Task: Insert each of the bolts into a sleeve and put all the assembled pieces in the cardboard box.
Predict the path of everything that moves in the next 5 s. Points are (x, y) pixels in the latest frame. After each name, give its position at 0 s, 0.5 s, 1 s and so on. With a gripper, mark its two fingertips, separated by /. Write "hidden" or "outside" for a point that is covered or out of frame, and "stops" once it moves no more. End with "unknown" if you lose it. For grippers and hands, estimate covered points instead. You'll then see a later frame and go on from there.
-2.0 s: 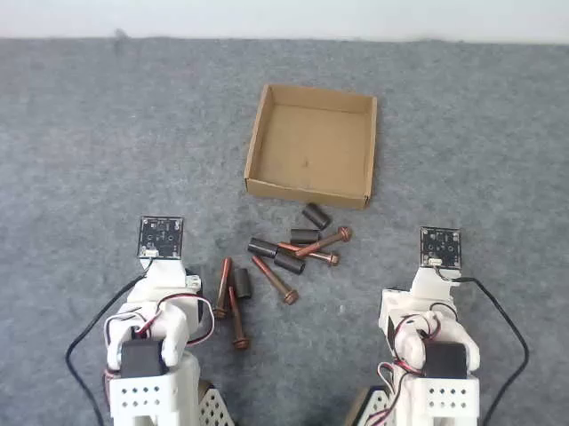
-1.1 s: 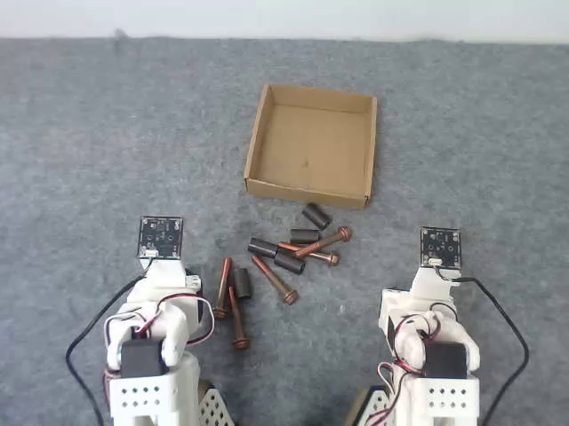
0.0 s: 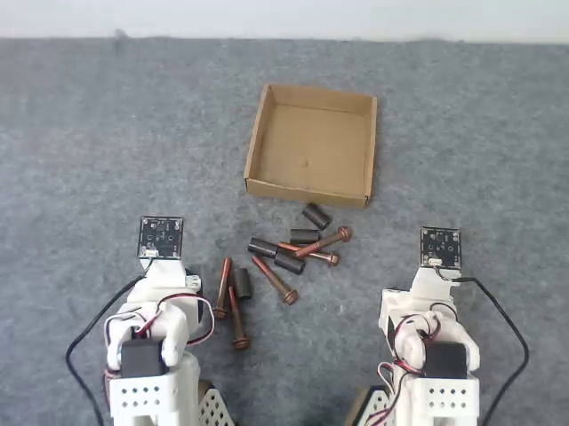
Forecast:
left gripper: (180, 271)/(186, 271) (180, 271)/(186, 271) (180, 271)/(186, 271) (180, 271)/(186, 271) (180, 271)/(186, 271) (180, 271)/(186, 271) (180, 271)/(186, 271) (180, 271)/(186, 271) (180, 271)/(186, 271) (190, 241)/(194, 241) (184, 219)/(189, 218)
right gripper: (408, 291)/(413, 291) (408, 291)/(413, 291) (408, 291)/(413, 291) (408, 291)/(413, 291) (408, 291)/(413, 291) (408, 291)/(413, 291) (408, 291)/(413, 291) (408, 291)/(413, 291) (408, 291)/(413, 291) (401, 271)/(406, 271) (395, 263)/(400, 262)

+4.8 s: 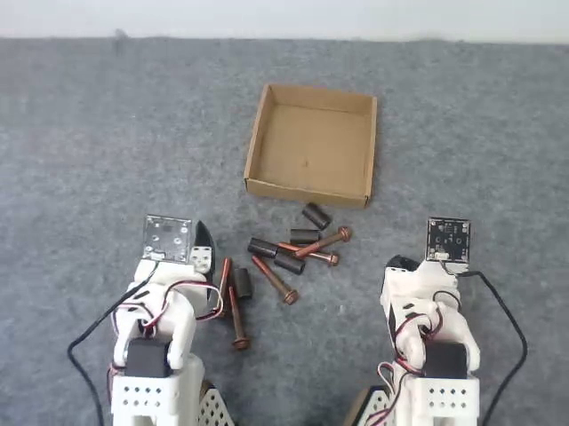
left gripper: (196, 223)/(200, 222) (167, 213)/(172, 212) (164, 220)/(170, 218) (155, 229)/(161, 227) (148, 227)/(154, 225) (142, 226)/(149, 224) (142, 226)/(150, 224) (143, 226)/(151, 224) (144, 226)/(153, 223) stops
right gripper: (397, 257)/(402, 257) (393, 271)/(398, 269) (397, 275)/(403, 272) (401, 264)/(407, 260) (341, 255)/(350, 245) (285, 250)/(297, 234) (260, 257)/(275, 235) (258, 258)/(271, 236) (256, 257)/(268, 238) (255, 256)/(265, 240) (261, 238)/(273, 224)

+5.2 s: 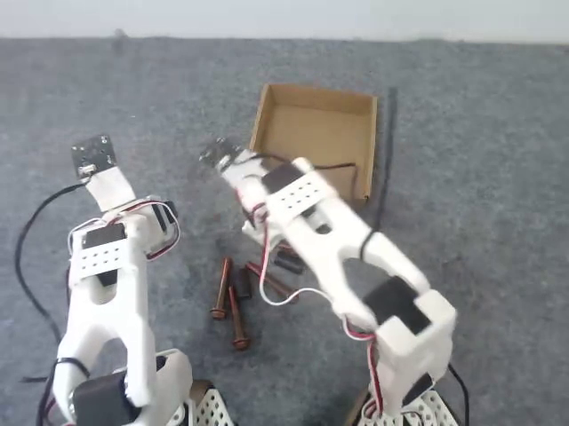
black sleeve: (242, 283) (242, 283) (242, 283) (242, 283) (242, 283) hidden hidden hidden hidden (255, 308) (257, 311)
left gripper: (147, 225)/(156, 222) (156, 225)/(164, 223) (166, 224)/(175, 222) (198, 234)/(209, 235) (232, 249)/(243, 255) (244, 257)/(250, 270) (256, 265)/(257, 284) (265, 269)/(265, 293) (270, 268)/(272, 292) (275, 271)/(277, 282) (279, 259)/(284, 269)
right gripper: (266, 227)/(278, 215) (305, 202)/(320, 193) (356, 207)/(373, 201) (409, 222)/(426, 220) (430, 230)/(448, 230) stops

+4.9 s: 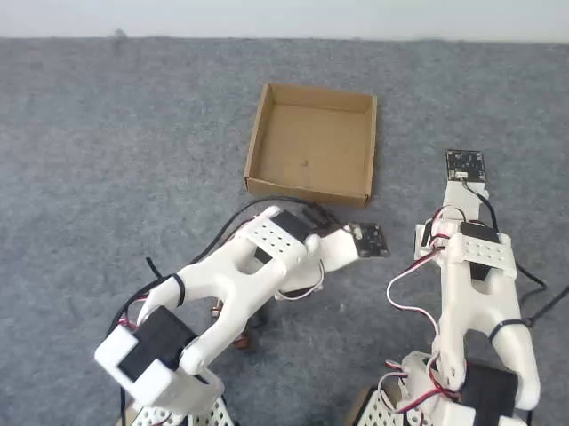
black sleeve: hidden hidden hidden hidden hidden (357, 118) (340, 124) (324, 145) (329, 178) (334, 185) (300, 198)
copper bolt: hidden hidden hidden (184, 211) (168, 206) (164, 206) (164, 206) (164, 206) (164, 206) (169, 203) (169, 203)
left gripper: (280, 265)/(284, 275) (273, 236)/(280, 243) (237, 215)/(247, 219) (188, 208)/(199, 208) (161, 204)/(172, 202) (158, 205)/(169, 202) (158, 205)/(169, 203) (158, 205)/(169, 202) (158, 205)/(169, 202) (164, 202)/(174, 200) (164, 202)/(174, 200)
right gripper: (431, 232)/(449, 233) (431, 232)/(449, 233) (430, 232)/(448, 233) (424, 225)/(442, 225) (395, 194)/(412, 191) (361, 140)/(379, 137) (331, 124)/(350, 120) (314, 145)/(334, 141) (318, 177)/(340, 174) (324, 183)/(345, 181) (290, 199)/(311, 194)

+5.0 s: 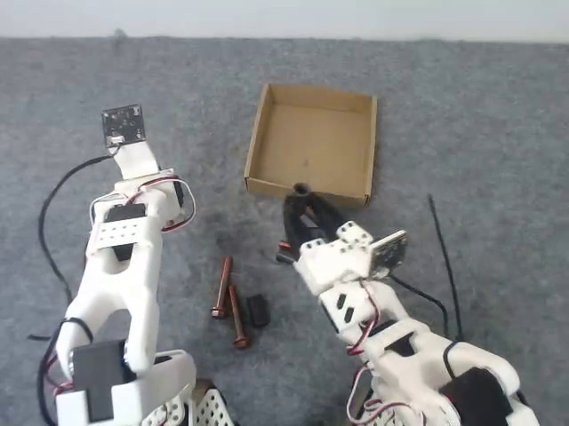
black sleeve: (300, 198) (295, 205) (289, 212) (289, 214) (290, 214) hidden hidden hidden hidden hidden hidden
copper bolt: (169, 203) (187, 175) (205, 148) (238, 140) (274, 138) (293, 144) (296, 156) (294, 162) (292, 164) (291, 167) (294, 173)
left gripper: (164, 202)/(174, 200) (182, 170)/(193, 169) (200, 139)/(211, 138) (233, 131)/(245, 132) (269, 130)/(281, 131) (289, 136)/(302, 139) (293, 149)/(305, 152) (291, 156)/(303, 158) (287, 158)/(300, 159) (287, 161)/(299, 162) (290, 166)/(302, 168)
right gripper: (290, 199)/(311, 194) (284, 206)/(306, 201) (279, 213)/(300, 208) (278, 214)/(300, 209) (280, 214)/(301, 209) (280, 214)/(301, 209) (280, 214)/(301, 209) (282, 213)/(303, 208) (285, 213)/(306, 208) (287, 212)/(309, 207) (290, 211)/(312, 206)

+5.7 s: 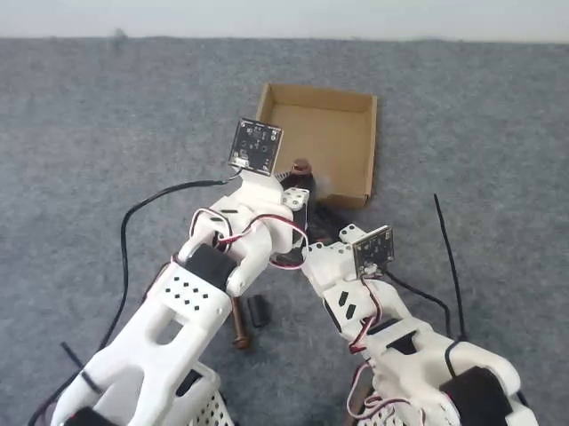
black sleeve: hidden hidden hidden hidden hidden (315, 208) (319, 206) (343, 196) (351, 175) (356, 152) (359, 138)
copper bolt: (298, 181) (305, 195) (307, 197) (310, 203) (315, 202) (315, 202) (319, 201) (343, 192) (351, 173) (356, 151) (359, 138)
left gripper: (294, 174)/(307, 177) (300, 187)/(313, 191) (302, 187)/(318, 191) (302, 184)/(327, 192) (287, 175)/(316, 181) (237, 167)/(262, 168) (187, 198)/(193, 197) (170, 227)/(176, 226) (171, 235)/(176, 235) (176, 239)/(181, 238) (179, 241)/(184, 241)
right gripper: (294, 209)/(316, 205) (295, 209)/(317, 204) (300, 207)/(321, 202) (301, 206)/(322, 202) (305, 205)/(326, 201) (305, 205)/(326, 201) (310, 203)/(331, 199) (332, 191)/(354, 189) (341, 173)/(362, 171) (346, 152)/(366, 150) (349, 140)/(369, 138)

